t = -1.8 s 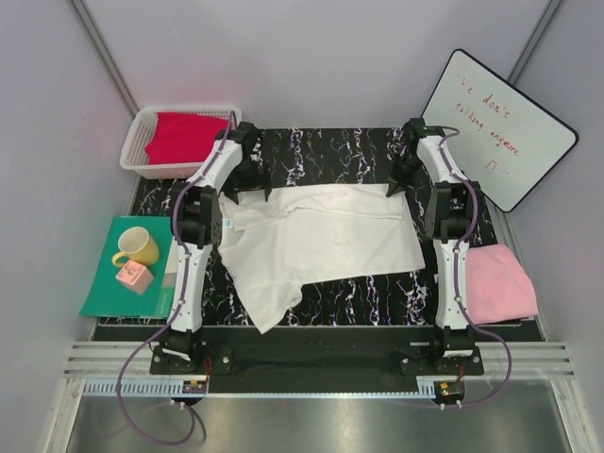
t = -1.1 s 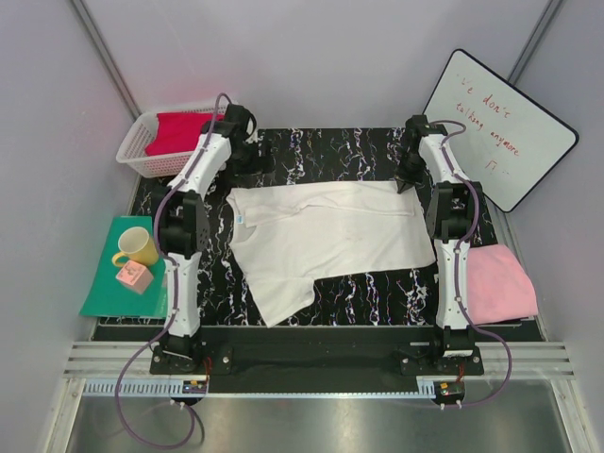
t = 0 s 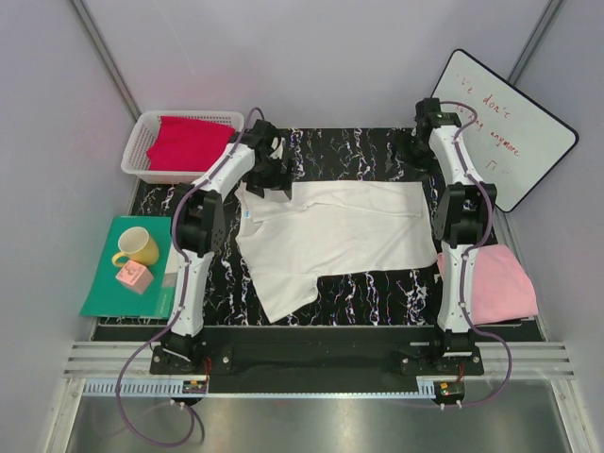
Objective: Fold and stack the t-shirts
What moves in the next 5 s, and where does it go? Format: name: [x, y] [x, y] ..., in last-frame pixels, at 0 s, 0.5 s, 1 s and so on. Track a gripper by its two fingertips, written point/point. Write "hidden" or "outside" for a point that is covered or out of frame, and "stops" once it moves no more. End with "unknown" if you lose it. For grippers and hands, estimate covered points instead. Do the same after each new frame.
robot's left gripper: [265, 197]/[290, 197] [280, 201]/[280, 201] [279, 213]/[279, 213] [287, 226]/[287, 226] [272, 230]/[282, 232] [271, 214]/[296, 220] [284, 224]/[284, 224] [272, 240]/[289, 244] [265, 212]/[284, 216] [259, 210]/[259, 210] [262, 212]/[262, 212]
robot's right gripper: [388, 172]/[414, 180] [387, 177]/[413, 186] [386, 181]/[412, 189] [385, 183]/[411, 192] [384, 183]/[410, 192] [384, 186]/[409, 195] [384, 186]/[410, 195] [384, 184]/[409, 194] [383, 182]/[408, 192] [382, 199]/[408, 209] [382, 200]/[406, 210]

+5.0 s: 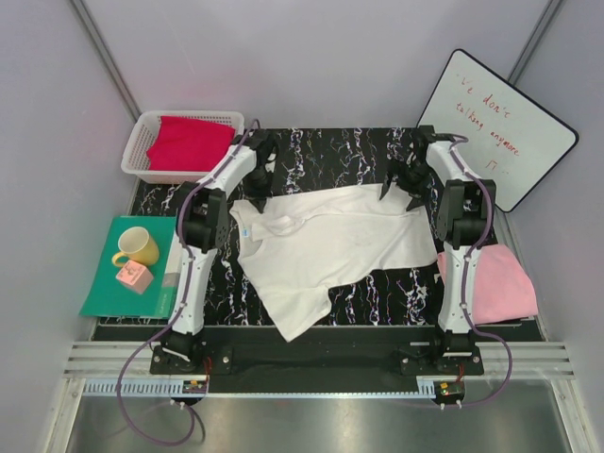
white t-shirt: [327, 243] [323, 218] [323, 216] stops
robot's left gripper: [262, 212]/[262, 212] [264, 186]/[264, 186] [252, 183]/[281, 182] [270, 239]/[299, 249] [286, 257]/[310, 273] [285, 266]/[306, 282] [285, 270]/[304, 285] [288, 270]/[307, 285] [294, 275]/[307, 285] [299, 282]/[306, 288] [294, 282]/[294, 282]
robot's right gripper: [382, 200]/[406, 210] [374, 177]/[397, 189] [382, 188]/[406, 199] [393, 223]/[421, 235] [406, 232]/[429, 246] [409, 229]/[429, 243] [409, 219]/[429, 234] [408, 222]/[426, 234] [411, 236]/[411, 236] [410, 235]/[410, 235] [409, 229]/[409, 229]

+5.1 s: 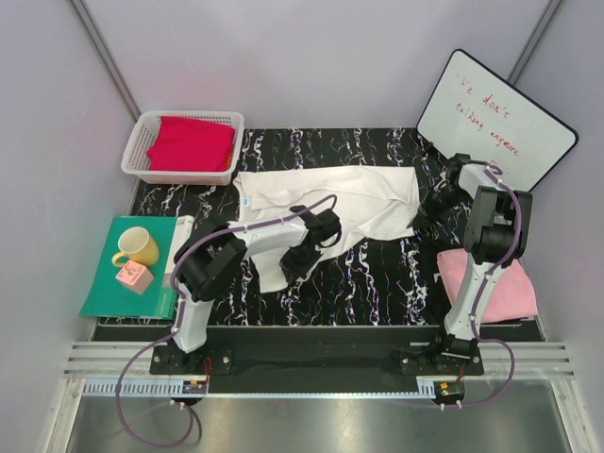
white t-shirt: [318, 214] [311, 204] [318, 197] [320, 194] [321, 191] [321, 191] [321, 191] [321, 191] [321, 191] [321, 193] [317, 210]
robot's left gripper: [290, 281]/[290, 281] [256, 241]/[256, 241] [252, 191]/[252, 191] [253, 165]/[253, 165] [240, 150]/[260, 165] [228, 163]/[252, 177] [227, 190]/[252, 204] [245, 193]/[271, 204] [292, 194]/[292, 194] [292, 197]/[292, 197] [287, 200]/[287, 200]
robot's right gripper: [409, 228]/[409, 228] [411, 209]/[411, 209] [407, 210]/[407, 210] [406, 206]/[406, 206] [403, 208]/[403, 208] [402, 194]/[402, 195] [403, 171]/[421, 191] [386, 164]/[405, 174] [393, 174]/[393, 174] [398, 194]/[398, 194] [378, 236]/[378, 236]

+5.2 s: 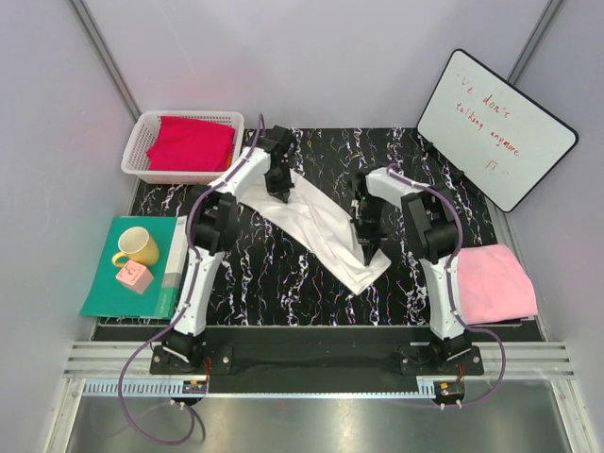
white t-shirt: [314, 223] [310, 222] [310, 222] [315, 217] [342, 211] [365, 207] [361, 209] [353, 212] [340, 216] [335, 217] [335, 217]
robot's left gripper: [286, 201]/[286, 201] [276, 195]/[276, 195] [273, 203]/[273, 203] [270, 207]/[270, 207] [273, 215]/[273, 215] [332, 226]/[332, 226] [368, 260]/[368, 260] [365, 266]/[365, 266] [304, 267]/[304, 267] [294, 241]/[317, 250] [301, 245]/[322, 257]
robot's right gripper: [368, 264]/[368, 264] [339, 201]/[339, 201] [308, 193]/[308, 193] [308, 190]/[308, 190] [355, 175]/[355, 175] [365, 186]/[365, 186] [378, 168]/[378, 168] [398, 170]/[398, 170] [387, 176]/[387, 177] [361, 203]/[377, 211] [338, 183]/[359, 194]

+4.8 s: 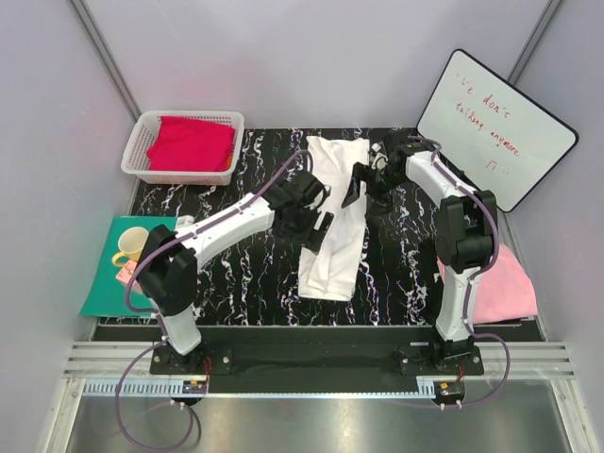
robot's left gripper: [293, 242]/[318, 252] [306, 251]/[320, 260] [289, 265]/[311, 280] [278, 277]/[302, 277] [296, 292]/[306, 289] [305, 291]/[305, 291] [294, 287]/[294, 287] [290, 291]/[290, 291] [280, 286]/[303, 277] [293, 251]/[315, 244] [284, 247]/[308, 241]
robot's right gripper: [344, 206]/[365, 216] [340, 180]/[360, 194] [350, 220]/[370, 233] [350, 272]/[371, 293] [341, 279]/[357, 295] [339, 274]/[340, 275] [345, 279]/[345, 279] [350, 282]/[350, 282] [352, 283]/[352, 283] [346, 276]/[373, 286] [344, 244]/[344, 244]

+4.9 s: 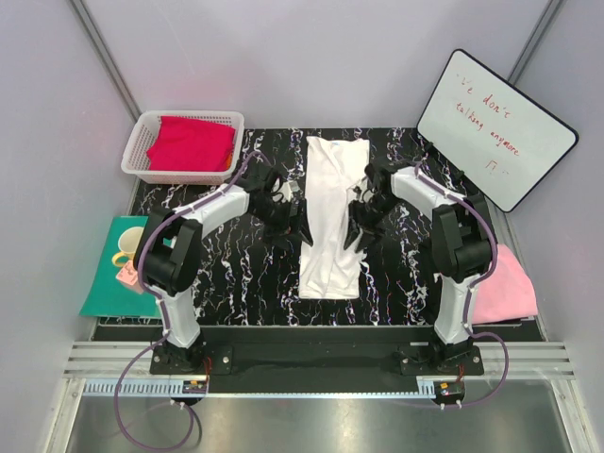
robot's left gripper: [289, 248]/[312, 243] [256, 236]/[281, 228] [251, 246]/[276, 238] [246, 245]/[271, 237] [244, 249]/[269, 241] [258, 260]/[282, 254] [284, 275]/[308, 271] [280, 280]/[306, 274] [279, 279]/[305, 274] [285, 283]/[309, 277] [310, 301]/[324, 294]
robot's right gripper: [345, 249]/[355, 253] [320, 254]/[320, 254] [308, 269]/[308, 269] [317, 278]/[317, 278] [342, 286]/[342, 286] [362, 270]/[362, 270] [353, 263]/[353, 263] [333, 283]/[333, 283] [353, 292]/[353, 292] [348, 261]/[367, 264] [358, 296]/[377, 305]

